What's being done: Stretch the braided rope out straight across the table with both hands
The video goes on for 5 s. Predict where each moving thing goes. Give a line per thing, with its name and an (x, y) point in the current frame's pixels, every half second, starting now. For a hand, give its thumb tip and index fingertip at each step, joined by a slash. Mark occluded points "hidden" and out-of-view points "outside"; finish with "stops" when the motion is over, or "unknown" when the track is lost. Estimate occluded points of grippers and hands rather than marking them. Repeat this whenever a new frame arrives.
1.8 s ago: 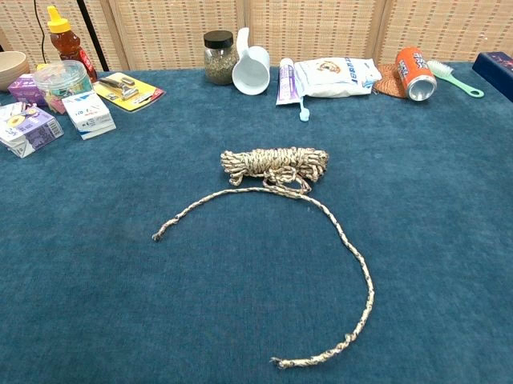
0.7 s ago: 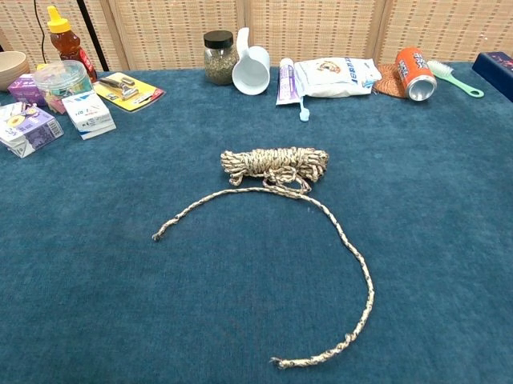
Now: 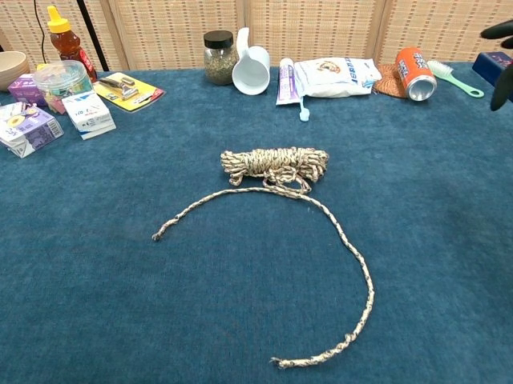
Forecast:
right robot hand: (511, 152)/(494, 109) (426, 197)/(402, 159) (376, 211)/(360, 200) (362, 237)/(345, 227) (361, 253)/(345, 245) (362, 267)/(347, 260) (366, 272)/(354, 265) (366, 275)/(356, 268) (373, 278)/(362, 272) (370, 279)/(359, 273) (368, 278)/(362, 274)

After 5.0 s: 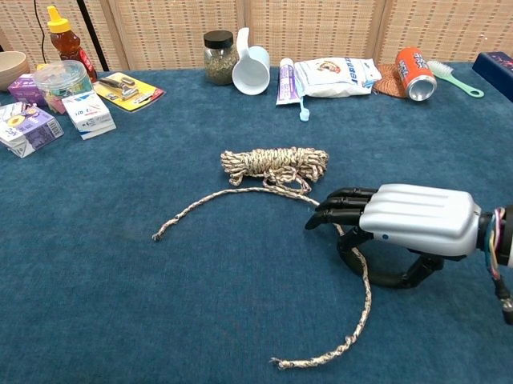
left robot hand: outside outside outside (0, 140)/(9, 105) (24, 169)/(52, 142) (76, 195)/(111, 181) (121, 208)/(154, 198) (140, 218)/(174, 208) (152, 226)/(186, 215) (171, 230)/(204, 218) (188, 229)/(213, 219)
right robot hand: (368, 278)/(362, 274) (367, 278)/(361, 275) (366, 271)/(361, 268) (370, 262)/(366, 259) (375, 259)/(371, 257) (377, 259)/(373, 257) (379, 261)/(374, 258) (380, 262)/(375, 259) (379, 263)/(374, 260) (380, 261)/(376, 259) (383, 260)/(378, 258)

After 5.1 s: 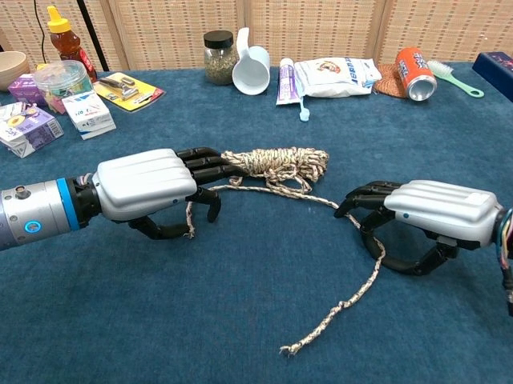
beige braided rope bundle: (287, 189) (287, 189) (287, 189) (287, 189) (287, 189) (287, 188) (287, 187) (285, 182) (283, 174) (282, 169) (280, 173)
left robot hand: (190, 229)/(211, 221) (187, 228)/(203, 222) (187, 226)/(192, 223) (185, 223)/(189, 220) (184, 220)/(188, 218) (182, 216)/(186, 215) (174, 208)/(178, 206) (132, 174)/(137, 171) (86, 146)/(91, 143) (39, 124)/(46, 120) (3, 104)/(10, 99)
right robot hand: (383, 260)/(378, 258) (383, 260)/(378, 258) (383, 260)/(379, 258) (384, 260)/(379, 258) (384, 260)/(379, 258) (385, 259)/(380, 256) (388, 253)/(384, 250) (402, 223)/(397, 220) (420, 194)/(416, 191) (445, 177)/(441, 173) (467, 163)/(463, 160)

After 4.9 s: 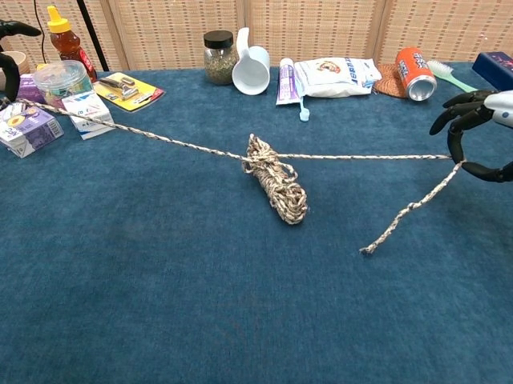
beige braided rope bundle: (280, 174) (282, 171) (281, 170) (272, 174) (266, 176) (261, 177) (259, 177) (258, 181) stops
left robot hand: (3, 104)/(10, 99) outside outside outside outside outside (59, 67)/(67, 62) (101, 99)/(122, 62) (66, 115)/(107, 25) outside outside
right robot hand: (463, 165)/(459, 162) (479, 158)/(475, 154) (499, 154)/(495, 150) (511, 152)/(511, 148) (500, 148)/(497, 144) (479, 144)/(475, 140) (428, 144)/(424, 141) (409, 157)/(388, 125) (436, 167)/(393, 86) (502, 156)/(461, 65) outside

